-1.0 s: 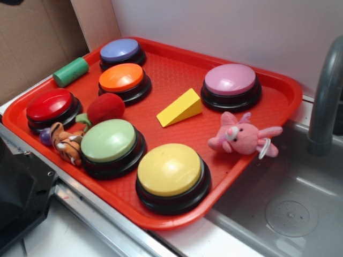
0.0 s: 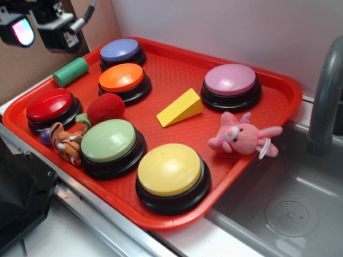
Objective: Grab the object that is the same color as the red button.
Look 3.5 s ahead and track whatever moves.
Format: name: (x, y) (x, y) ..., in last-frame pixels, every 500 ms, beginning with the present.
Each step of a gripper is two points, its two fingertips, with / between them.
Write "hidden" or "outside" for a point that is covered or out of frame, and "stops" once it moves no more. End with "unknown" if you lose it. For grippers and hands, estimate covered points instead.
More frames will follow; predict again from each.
red plush radish with green leaves: (103, 111) (103, 111) (103, 111) (103, 111) (104, 111) (101, 103) (87, 66) (72, 22)
robot's right gripper: (29, 45)/(65, 49) (59, 78)/(99, 81) (80, 96)/(118, 99) (89, 108)/(127, 112) (98, 116)/(128, 121) (96, 113)/(122, 116) (82, 68)/(108, 70) (65, 16)/(89, 17)

